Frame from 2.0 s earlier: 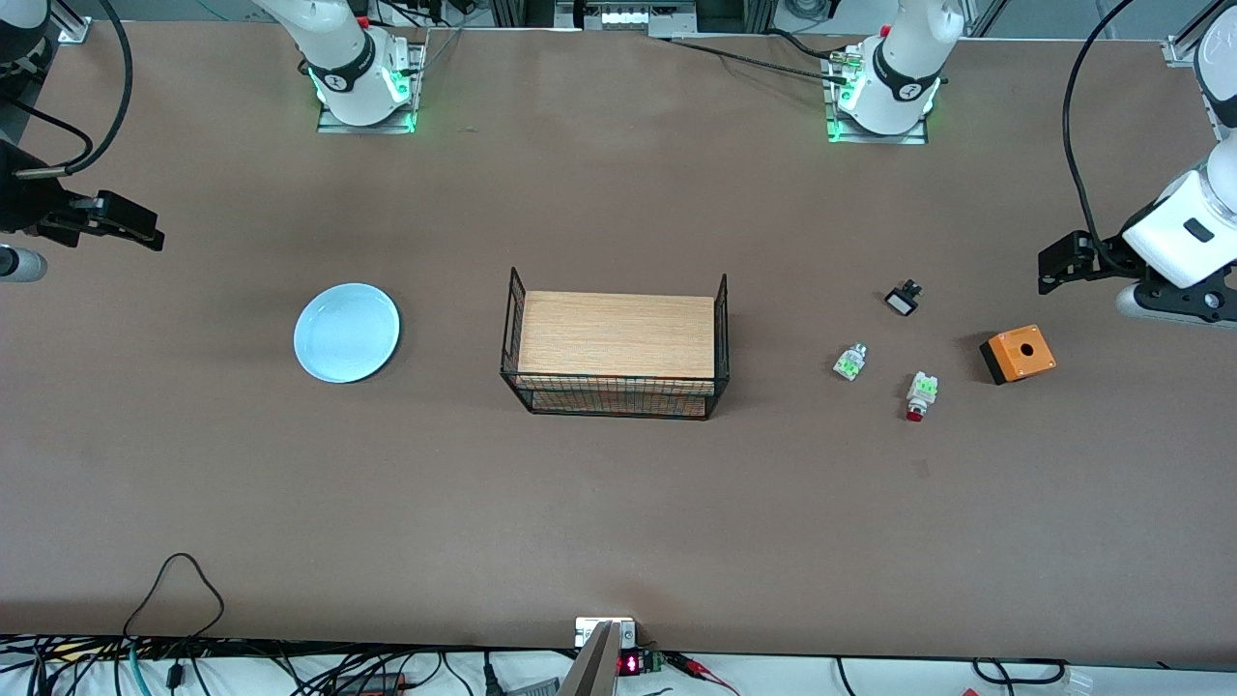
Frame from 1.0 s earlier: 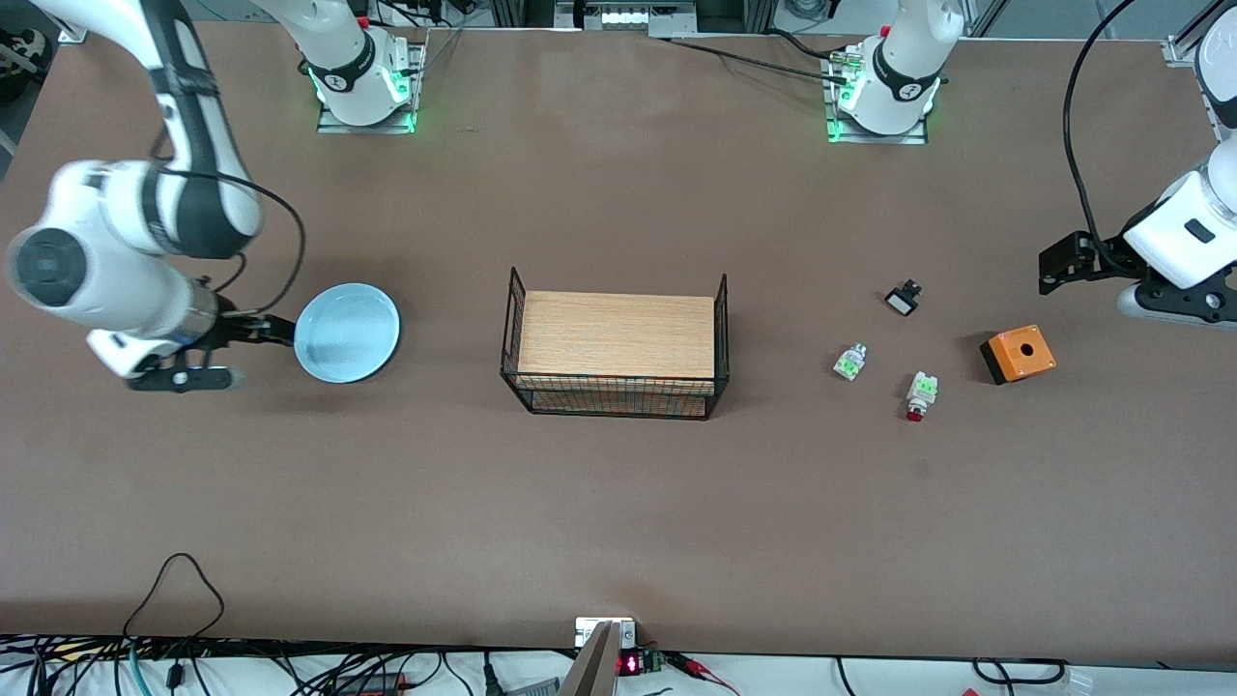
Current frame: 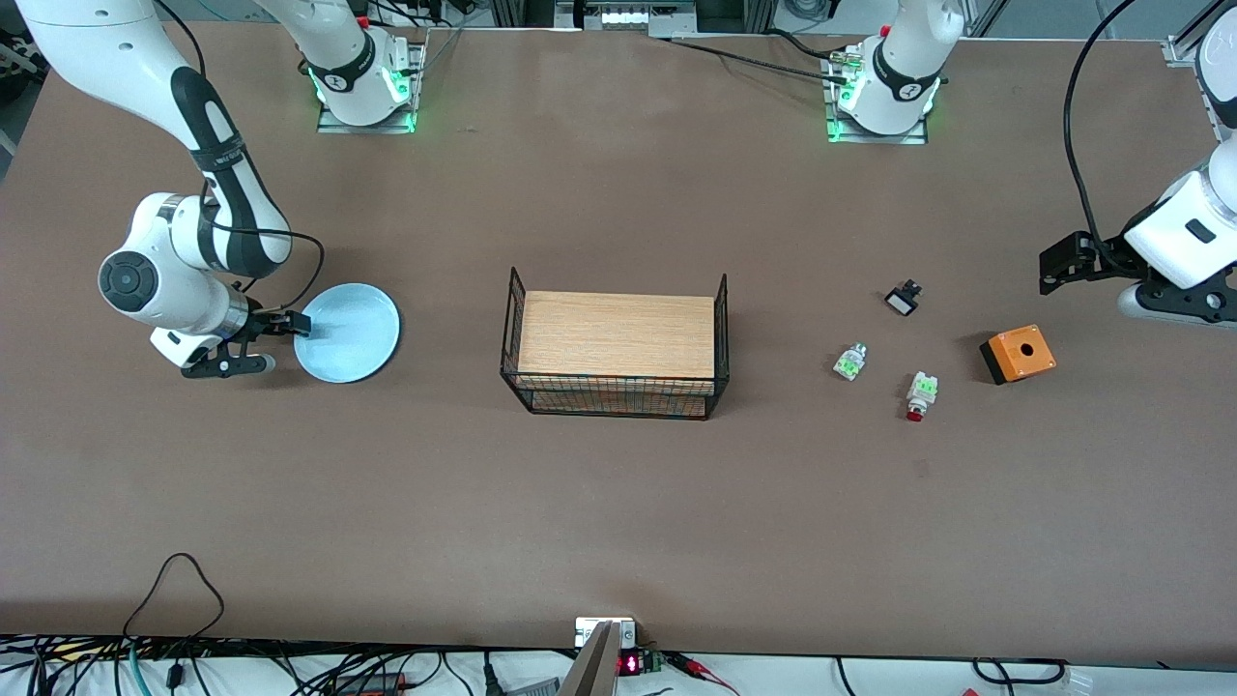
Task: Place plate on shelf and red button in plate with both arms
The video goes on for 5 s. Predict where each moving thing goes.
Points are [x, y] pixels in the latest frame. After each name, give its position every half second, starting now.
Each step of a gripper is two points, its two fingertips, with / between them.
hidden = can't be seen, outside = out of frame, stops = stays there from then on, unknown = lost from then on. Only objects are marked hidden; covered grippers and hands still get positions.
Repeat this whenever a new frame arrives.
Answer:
light blue plate: [346, 333] [342, 333] [336, 328] [340, 312] [399, 289] [513, 276] [554, 290] [588, 306] [611, 314] [620, 313] [629, 311]
robot's right gripper: [253, 336]/[302, 332] [276, 334]/[304, 331] [288, 328]/[295, 328] [268, 301]/[273, 301] [331, 272]/[335, 273] [460, 233]/[464, 236] [533, 256]/[536, 260] [560, 266]/[563, 270] [568, 278]/[571, 281] [566, 287]/[570, 291] [530, 290]/[559, 320]

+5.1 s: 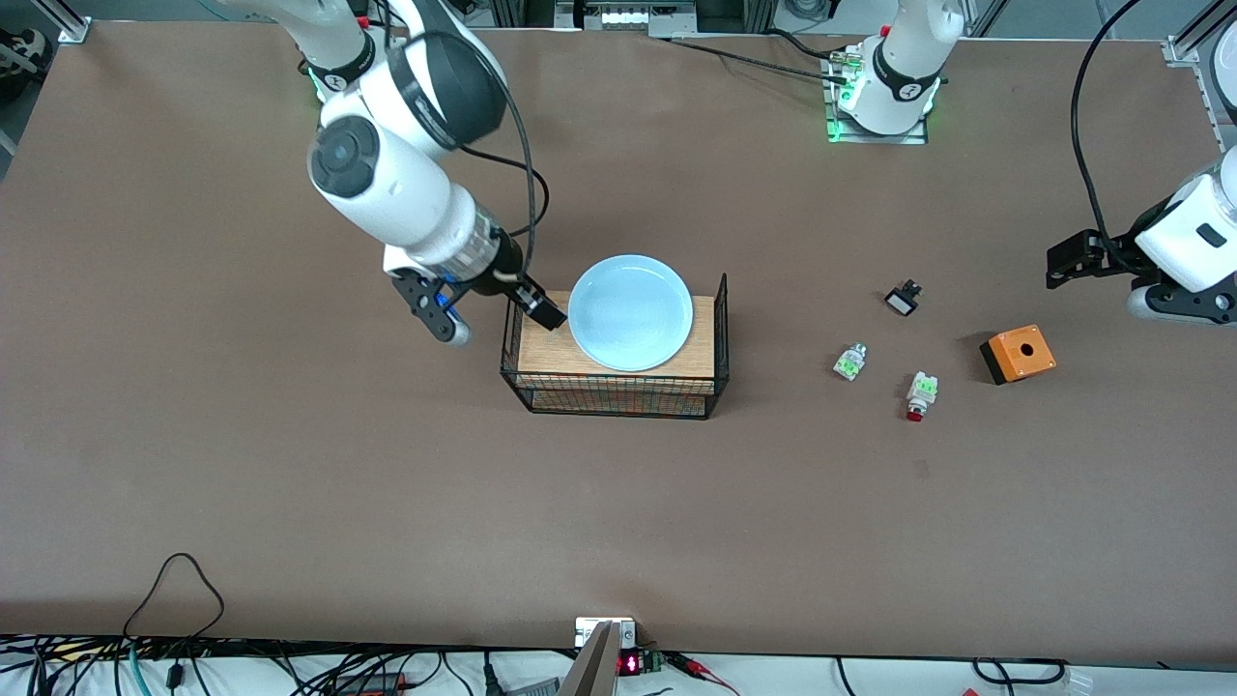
red push button: [920, 396] [920, 396] [920, 396] [920, 396] hidden hidden hidden [887, 362] [789, 327] hidden hidden
robot's left gripper: [1050, 282]/[1129, 290] [1039, 272]/[1114, 281] [978, 341]/[1041, 358] [929, 390]/[982, 411] [899, 394]/[948, 415] [902, 400]/[934, 414] [913, 397]/[934, 405] [894, 379]/[919, 385] [739, 326]/[765, 326] [639, 317]/[665, 315] [627, 333]/[652, 332]
robot's right gripper: [524, 283]/[557, 318] [440, 247]/[499, 276] [248, 285]/[323, 301] [74, 285]/[154, 300] [65, 270]/[145, 280] [73, 237]/[151, 238] [85, 234]/[163, 234] stops

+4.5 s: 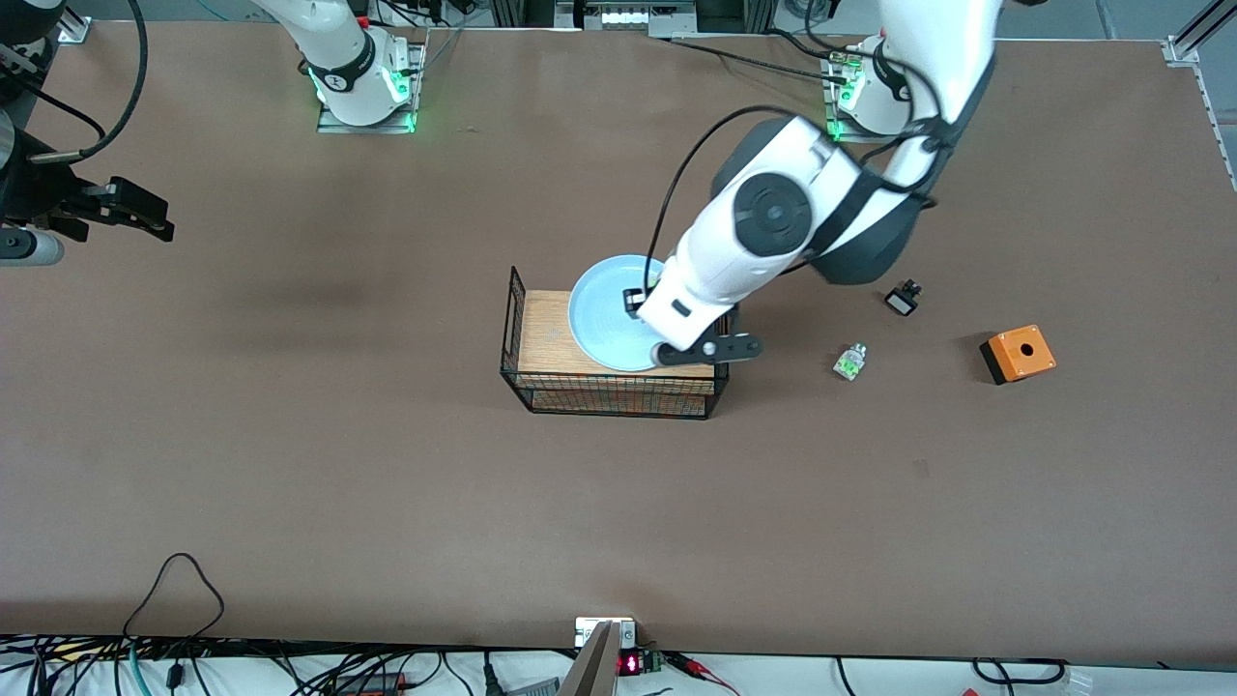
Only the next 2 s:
robot's left gripper: [643, 316]/[669, 314] [626, 332]/[651, 331] [613, 330]/[661, 328] [687, 315]/[753, 313] [858, 303]/[934, 307]

